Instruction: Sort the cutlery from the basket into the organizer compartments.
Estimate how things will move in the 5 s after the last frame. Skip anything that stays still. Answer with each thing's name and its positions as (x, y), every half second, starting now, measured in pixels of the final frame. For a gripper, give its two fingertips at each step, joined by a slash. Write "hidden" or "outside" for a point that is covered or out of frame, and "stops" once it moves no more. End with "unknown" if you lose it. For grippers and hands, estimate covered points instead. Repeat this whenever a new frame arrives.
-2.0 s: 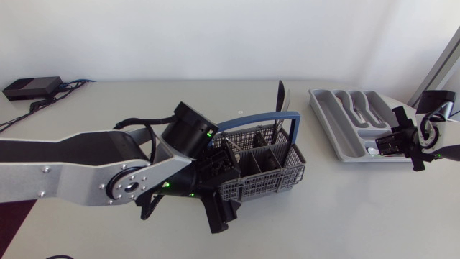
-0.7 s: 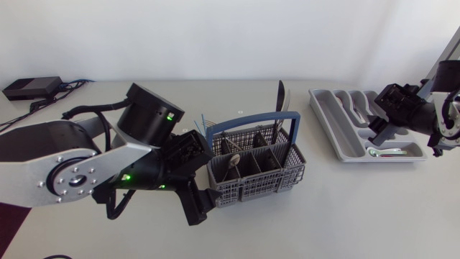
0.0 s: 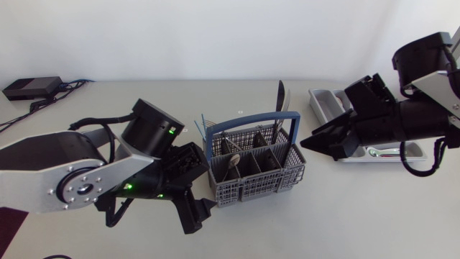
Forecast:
gray cutlery basket with blue handle: (256, 163) (257, 162) (261, 162) (268, 162) (267, 161) (266, 161) (266, 161) (265, 161) (265, 161) (267, 159) (268, 158)
small metal spoon: (230, 168) (231, 168) (235, 168) (243, 170) (243, 170) (242, 170) (242, 170) (242, 171) (242, 175) (251, 176) (275, 153)
metal fork: (226, 140) (227, 140) (230, 140) (234, 141) (234, 141) stops
robot's left gripper: (201, 178)/(214, 211) (211, 192)/(222, 225) (217, 194)/(228, 228) (231, 197)/(242, 233) (224, 192)/(236, 228) (221, 193)/(232, 229) (220, 192)/(232, 229) (220, 193)/(231, 230) (218, 191)/(230, 228) (214, 186)/(227, 223) (214, 186)/(227, 223)
robot's right gripper: (300, 146)/(312, 136) (268, 162)/(280, 158) (243, 166)/(257, 163) (244, 160)/(257, 158) (246, 160)/(258, 158) (242, 164)/(251, 162) (243, 160)/(249, 159) (243, 159)/(245, 158) (242, 164)/(243, 164) (253, 170)/(253, 169) (281, 136)/(281, 136)

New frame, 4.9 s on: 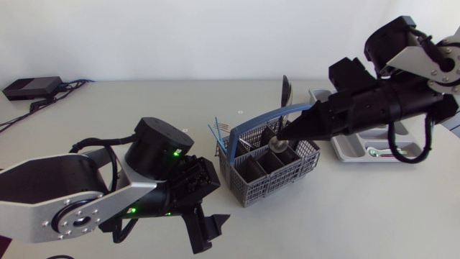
gray cutlery basket with blue handle: (268, 158) (268, 158) (268, 158) (268, 158) (268, 158) (268, 158) (268, 158) (265, 157) (246, 145) (236, 141) (236, 145)
small metal spoon: (267, 157) (323, 131) (371, 140) (382, 150) (385, 152) (385, 152) (385, 152) hidden (385, 152) stops
metal table knife: (285, 115) (285, 115) (285, 115) (285, 115) (285, 115) (285, 115) (285, 115) (284, 114) (254, 103) (221, 106) (201, 113)
dark metal table knife: (283, 109) (283, 109) (283, 109) (283, 109) (283, 109) (283, 109) (283, 109) (281, 109) (251, 99) (220, 102) (201, 109)
metal fork: (237, 139) (237, 139) (237, 139) (237, 139) (237, 139) (237, 139) (237, 139) (235, 138) (216, 135) (210, 144) (212, 158)
robot's left gripper: (214, 186)/(227, 223) (214, 186)/(227, 223) (214, 186)/(227, 224) (214, 186)/(227, 224) (214, 187)/(227, 224) (204, 175)/(219, 210) (179, 142)/(198, 161) (180, 138)/(197, 149) (194, 139)/(208, 147) (201, 162)/(204, 165) (172, 146)/(174, 149)
robot's right gripper: (275, 139)/(275, 139) (332, 118)/(332, 118) (374, 131)/(374, 131) (391, 143)/(391, 143) (390, 146)/(391, 146) (369, 135)/(385, 137) (335, 145)/(346, 143) (310, 164)/(311, 163) (289, 135)/(289, 135) (260, 119)/(260, 119) (280, 126)/(280, 126)

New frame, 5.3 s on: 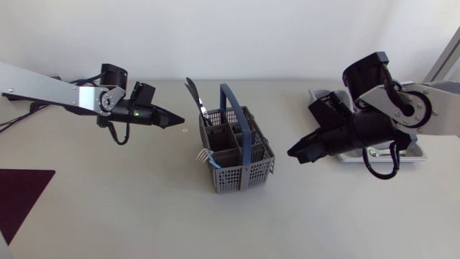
gray cutlery basket with blue handle: (236, 145) (239, 148) (241, 151) (236, 153) (222, 147) (221, 142) stops
metal table knife: (201, 113) (199, 118) (196, 123) (189, 139) (178, 146) (177, 141) stops
dark metal table knife: (201, 109) (198, 117) (195, 126) (187, 144) (175, 152) (174, 148) stops
metal fork: (212, 158) (223, 166) (235, 174) (250, 174) (252, 161) (250, 155) (250, 155) (250, 155) hidden hidden hidden
robot's left gripper: (182, 123)/(185, 124) (198, 113)/(201, 113) (204, 132)/(205, 133) (197, 157)/(198, 158) (180, 159)/(180, 160) (180, 148)/(180, 148) (168, 148)/(169, 150) (148, 149)/(151, 157) (147, 158)/(150, 169) (153, 157)/(156, 170) (156, 158)/(159, 171)
robot's right gripper: (288, 155)/(288, 155) (274, 179)/(274, 179) (271, 173)/(271, 173) (284, 159)/(284, 159) (262, 136)/(262, 136) (261, 132)/(261, 132) (279, 127)/(285, 124) (244, 127)/(256, 116) (202, 147)/(213, 136) (187, 149)/(197, 138) (179, 153)/(188, 141)

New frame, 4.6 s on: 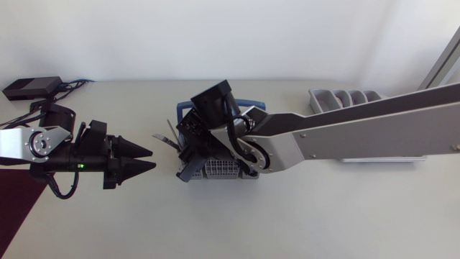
metal table knife: (177, 140) (177, 140) (177, 140) hidden hidden hidden hidden hidden hidden hidden (184, 119)
robot's left gripper: (154, 157)/(157, 170) (156, 158)/(159, 171) (157, 159)/(160, 172) (157, 161)/(160, 173) (160, 162)/(162, 174) (160, 162)/(163, 175) (160, 163)/(163, 176) stops
robot's right gripper: (184, 151)/(193, 139) (177, 152)/(187, 140) (176, 148)/(184, 138) (179, 143)/(187, 133) (187, 146)/(195, 136) (187, 149)/(194, 141) (179, 143)/(184, 137) (178, 147)/(181, 143) (182, 148)/(183, 146) (183, 143)/(184, 141) (179, 122)/(181, 120)

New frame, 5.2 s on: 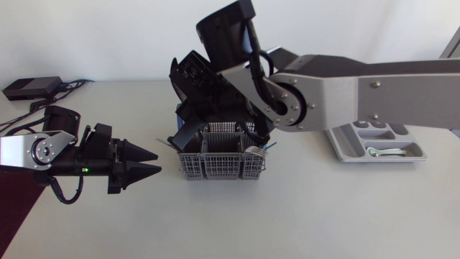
metal table knife: (185, 102) (216, 56) (295, 47) (371, 53) (397, 73) (410, 86) (403, 102) (404, 96) (397, 101) (388, 105) (381, 109)
robot's left gripper: (160, 161)/(162, 175) (160, 161)/(164, 175) (162, 162)/(166, 176) (162, 163)/(167, 178) (162, 165)/(167, 180) (162, 164)/(167, 180) (166, 165)/(172, 180) stops
robot's right gripper: (178, 110)/(180, 108) (200, 75)/(202, 73) (276, 48)/(276, 47) (356, 60)/(356, 60) (388, 78)/(388, 78) (404, 89)/(405, 89) (397, 105)/(398, 105) (398, 98)/(399, 98) (392, 105)/(393, 105) (387, 110)/(387, 110) (375, 126)/(379, 126)

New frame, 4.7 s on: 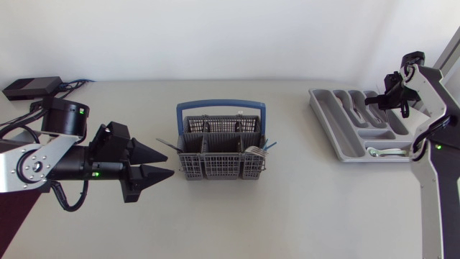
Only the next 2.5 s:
small metal spoon: (385, 152) (379, 152) (373, 153) stops
metal table knife: (385, 106) (378, 111) (371, 116) (369, 115) stops
gray cutlery organizer tray: (365, 126) (361, 126) (356, 127) stops
robot's right gripper: (380, 110)/(382, 110) (373, 128)/(381, 128) (357, 130)/(378, 132) (361, 130)/(385, 134) (387, 90)/(417, 93) (386, 81)/(415, 86)

